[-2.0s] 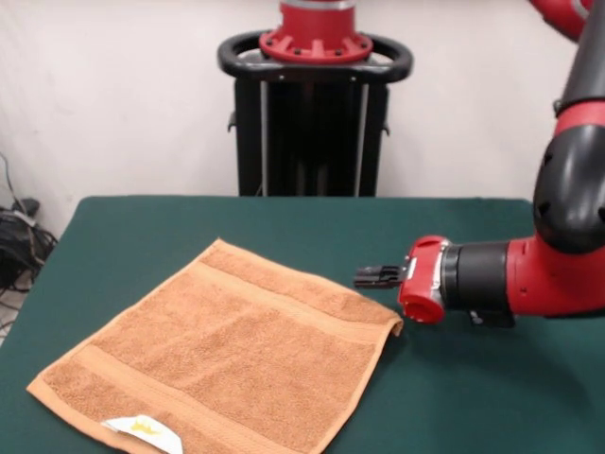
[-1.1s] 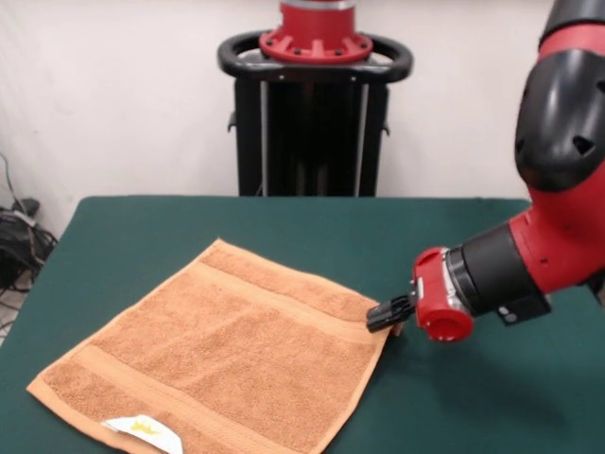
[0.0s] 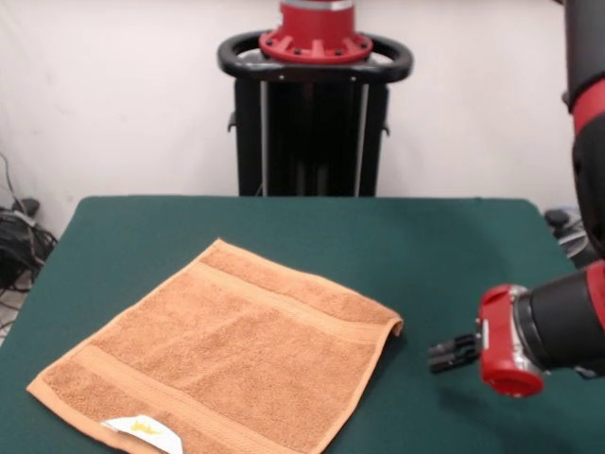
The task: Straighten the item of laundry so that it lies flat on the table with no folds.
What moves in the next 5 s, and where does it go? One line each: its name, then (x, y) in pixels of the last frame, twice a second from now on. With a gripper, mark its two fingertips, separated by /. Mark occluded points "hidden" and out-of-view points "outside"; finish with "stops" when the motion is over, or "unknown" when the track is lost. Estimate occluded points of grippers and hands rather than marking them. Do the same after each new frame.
gripper: (429, 354)/(429, 354) (445, 378)/(445, 378) (446, 380)/(446, 380) (445, 380)/(445, 380) (441, 379)/(441, 379) (426, 380)/(426, 380) (411, 378)/(411, 378) (396, 373)/(396, 373) (383, 367)/(383, 367) stops

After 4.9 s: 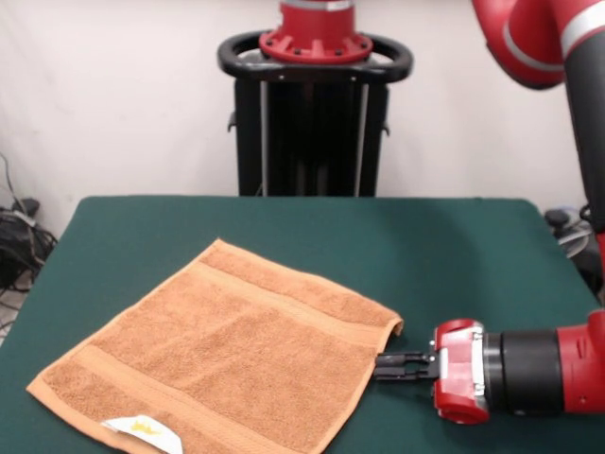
gripper: (378, 365)/(378, 365) (379, 364)/(379, 364) (385, 356)/(385, 356) (394, 350)/(394, 350) (396, 351)/(396, 351) (398, 351)/(398, 351) (399, 353)/(399, 353) (398, 352)/(398, 352) (398, 352)/(398, 352) (405, 353)/(405, 353) (495, 365)/(495, 365)

